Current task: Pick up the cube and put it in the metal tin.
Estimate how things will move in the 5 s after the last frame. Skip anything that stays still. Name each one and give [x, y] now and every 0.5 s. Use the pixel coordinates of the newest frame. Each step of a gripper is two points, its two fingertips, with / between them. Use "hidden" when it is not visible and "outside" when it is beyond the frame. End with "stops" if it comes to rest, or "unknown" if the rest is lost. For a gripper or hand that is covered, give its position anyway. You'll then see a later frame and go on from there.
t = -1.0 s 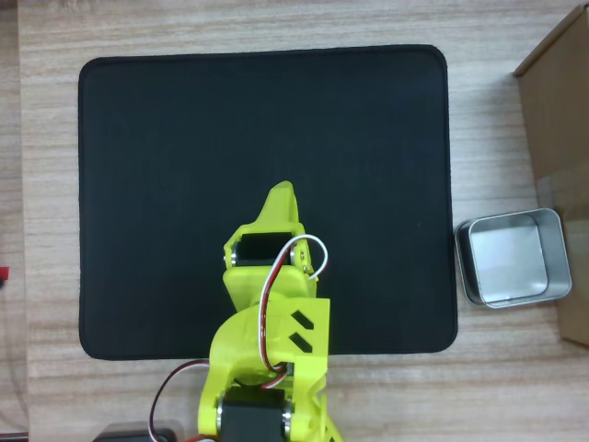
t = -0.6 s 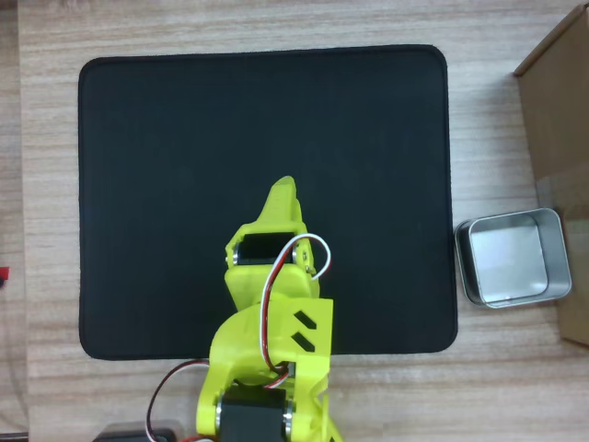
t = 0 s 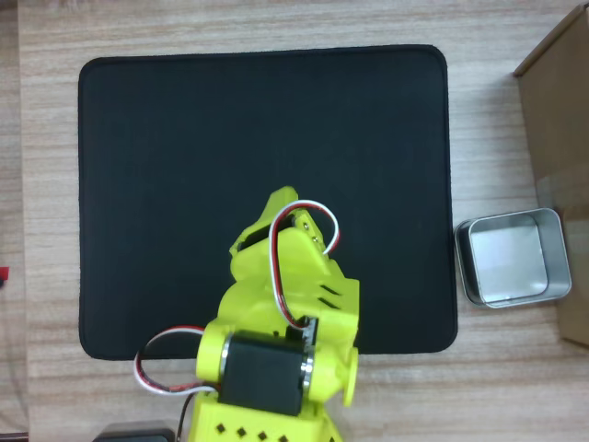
yellow cube: hidden hidden hidden hidden hidden hidden hidden [545, 241] [534, 242] [524, 243] [517, 243]
gripper: [315, 228]/[297, 197] [314, 278]/[281, 234] [321, 298]/[289, 259] [326, 300]/[312, 283] [331, 274]/[322, 262] [402, 247]/[400, 232] [538, 266]/[547, 253] [544, 257]/[551, 245] [530, 248]/[548, 214] [434, 169]/[434, 162] [281, 146]/[281, 146]

